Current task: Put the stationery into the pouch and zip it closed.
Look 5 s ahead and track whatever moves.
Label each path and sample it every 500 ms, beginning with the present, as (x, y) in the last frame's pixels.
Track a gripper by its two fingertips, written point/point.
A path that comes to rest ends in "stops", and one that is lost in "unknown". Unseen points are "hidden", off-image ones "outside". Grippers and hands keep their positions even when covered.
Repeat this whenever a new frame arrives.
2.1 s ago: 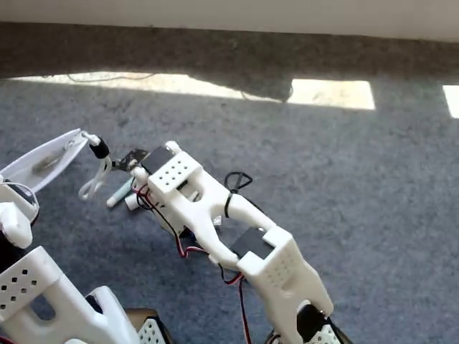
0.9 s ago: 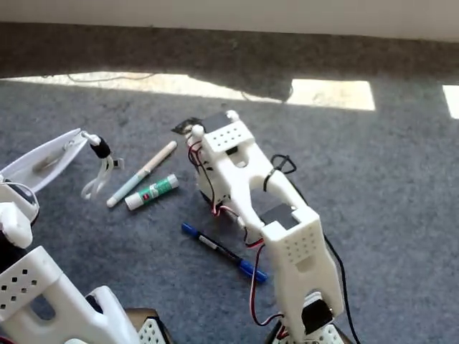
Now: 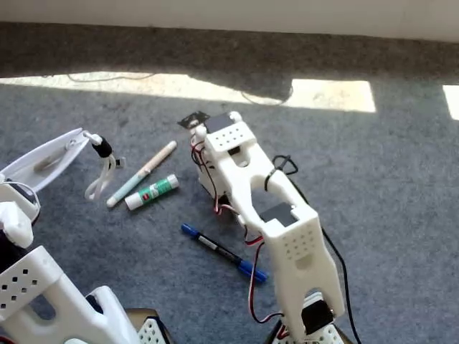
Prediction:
white mesh zipper pouch: (41, 162) (44, 161) (86, 153) (94, 153) (96, 153) (96, 154) (95, 155) (95, 155) (95, 155) (92, 155) (88, 156)
pale purple eraser: (229, 214) (231, 214) (235, 207) (233, 190) (203, 170) (164, 148) (137, 136) (119, 134) (111, 136) (98, 145) (84, 154)
left gripper: (5, 186)/(9, 188) (8, 183)/(12, 186) (46, 164)/(49, 168) (54, 162)/(57, 167) (55, 162)/(59, 167) (56, 163)/(59, 167) (56, 163)/(60, 167) (56, 163)/(60, 167) (56, 163)/(60, 167) (53, 164)/(56, 168) (48, 165)/(52, 169)
right gripper: (225, 220)/(239, 209) (225, 220)/(237, 210) (229, 211)/(242, 202) (225, 192)/(239, 184) (191, 172)/(208, 162) (150, 151)/(170, 139) (120, 137)/(142, 126) (100, 133)/(121, 121) (92, 136)/(113, 125) (115, 136)/(135, 125) (144, 136)/(164, 124)

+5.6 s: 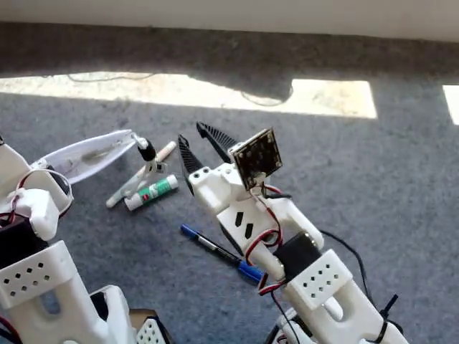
white mesh zipper pouch: (84, 156) (68, 159) (62, 159) (47, 161) (47, 161) (47, 161) (54, 159) (72, 157) (93, 155) (97, 155) (97, 155)
pale purple eraser: (67, 166) (52, 170) (46, 172) (32, 178) (32, 178) (32, 178) (39, 176) (57, 169) (76, 163) (80, 162) (80, 162)
blue and black marker: (224, 253) (224, 253) (224, 253) hidden hidden hidden hidden (227, 245) (234, 230) (213, 202) (185, 171)
left gripper: (43, 166)/(47, 171) (28, 173)/(32, 177) (23, 176)/(27, 179) (9, 182)/(14, 185) (9, 182)/(14, 185) (9, 182)/(14, 185) (16, 179)/(20, 182) (33, 171)/(37, 175) (53, 164)/(56, 168) (57, 163)/(60, 167) (57, 163)/(60, 167)
right gripper: (179, 135)/(198, 123) (185, 193)/(206, 180) (192, 230)/(211, 216) (195, 243)/(213, 227) (196, 246)/(211, 230) (199, 246)/(209, 235) (201, 244)/(208, 235) (204, 232)/(213, 224) (212, 210)/(221, 202) (193, 182)/(206, 173) (168, 153)/(184, 142)

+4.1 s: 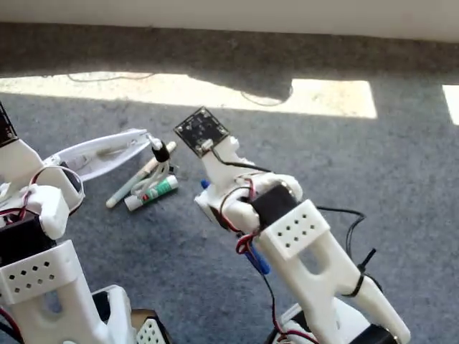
white mesh zipper pouch: (97, 155) (97, 155) (97, 155) (97, 155) (97, 155) (97, 155) (97, 155) (97, 155) (95, 155) (89, 156) (84, 156)
pale purple eraser: (80, 162) (80, 162) (80, 162) (80, 162) (80, 162) (80, 162) (80, 162) (80, 162) (78, 163) (73, 164) (68, 166)
blue and black marker: (235, 226) (207, 196) (179, 165) (150, 154) (120, 156) (102, 154) (100, 147) (107, 136) (105, 137) (93, 151) (80, 165)
left gripper: (57, 163)/(60, 167) (57, 163)/(60, 167) (57, 163)/(60, 167) (57, 163)/(60, 167) (57, 163)/(60, 167) (57, 163)/(60, 167) (57, 163)/(60, 167) (57, 163)/(60, 167) (54, 163)/(58, 168) (49, 165)/(52, 169) (43, 166)/(47, 171)
right gripper: (213, 205)/(223, 197) (188, 176)/(201, 167) (163, 147)/(179, 136) (139, 134)/(158, 122) (112, 138)/(131, 125) (95, 140)/(112, 127) (91, 132)/(108, 120) (98, 118)/(115, 108) (107, 117)/(124, 106) (119, 129)/(137, 114) (131, 140)/(150, 121)

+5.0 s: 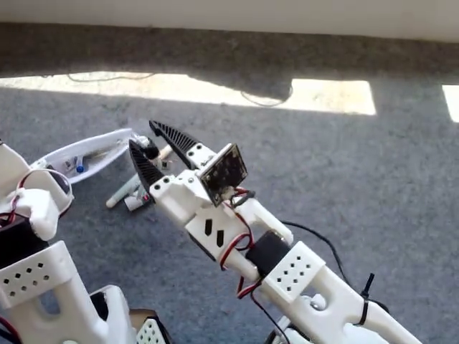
white mesh zipper pouch: (84, 156) (34, 166) (37, 167) (37, 170) stops
blue and black marker: (80, 165) (22, 178) (24, 180) (27, 182) (27, 182) (27, 182) (28, 183) stops
green and white glue stick: (151, 192) (151, 192) (151, 192) (151, 192) (151, 192) (151, 192) (153, 195) (154, 197) stops
left gripper: (43, 166)/(47, 171) (1, 196)/(5, 199) (2, 199)/(6, 202) stops
right gripper: (131, 140)/(150, 121) (169, 105)/(191, 93) (182, 125)/(204, 116) (184, 161)/(207, 158) (163, 180)/(186, 180) (150, 190)/(174, 191) (153, 191)/(178, 192) (156, 191)/(181, 192) (156, 192)/(179, 194) (154, 193)/(173, 197) (153, 193)/(168, 201)

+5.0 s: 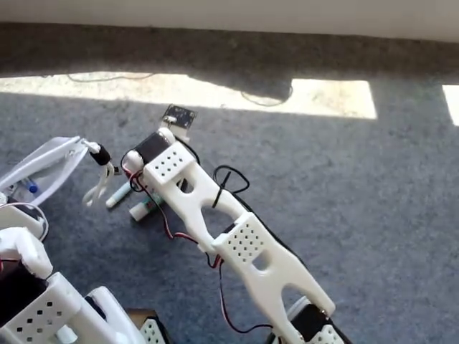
white mesh zipper pouch: (40, 172) (48, 169) (55, 167) (62, 165) (69, 164) (81, 163) (94, 162) (96, 160) stops
blue and black marker: (30, 185) (39, 181) (49, 177) (56, 174) (63, 173) (76, 171) (89, 168) (90, 168) (92, 168) hidden hidden
green and white glue stick: (155, 201) (164, 190) (173, 180) (184, 170) (195, 162) (199, 158) (203, 153) (166, 144) (130, 135) (103, 158) (89, 147)
left gripper: (4, 197)/(9, 201) (11, 193)/(15, 197) (18, 190)/(22, 193) (25, 187)/(29, 191) (31, 185)/(35, 188) (43, 181)/(47, 185) (54, 178)/(59, 181) (54, 169)/(58, 173) (54, 161)/(58, 165) stops
right gripper: (153, 193)/(168, 201) (160, 183)/(176, 189) (168, 173)/(184, 177) (177, 162)/(194, 166) (187, 151)/(206, 155) (188, 138)/(212, 138) (188, 125)/(217, 120) (149, 119)/(179, 110) (110, 113)/(140, 100) (82, 158)/(109, 136) (70, 148)/(95, 126)

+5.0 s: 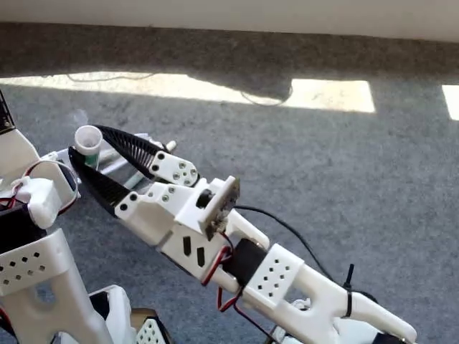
white mesh zipper pouch: (98, 158) (98, 158) (98, 158) (98, 158) (98, 158) (85, 159) (51, 168) (36, 173) (39, 175) stops
green and white glue stick: (89, 147) (91, 142) (94, 146) (96, 153) (98, 159) (85, 166) (43, 182) (24, 187) (28, 189) (30, 191) (31, 193)
left gripper: (54, 161)/(58, 165) (54, 161)/(58, 165) (54, 161)/(58, 165) (54, 161)/(58, 165) (54, 161)/(58, 165) (44, 164)/(47, 168) (10, 182)/(15, 186) (0, 194)/(4, 197) stops
right gripper: (70, 148)/(95, 126) (74, 140)/(99, 123) (77, 143)/(100, 124) (81, 149)/(101, 126) (84, 154)/(102, 129) (105, 140)/(125, 117) (142, 100)/(166, 86) (147, 112)/(172, 103) (140, 140)/(165, 134) (138, 155)/(162, 151) (141, 165)/(164, 161)

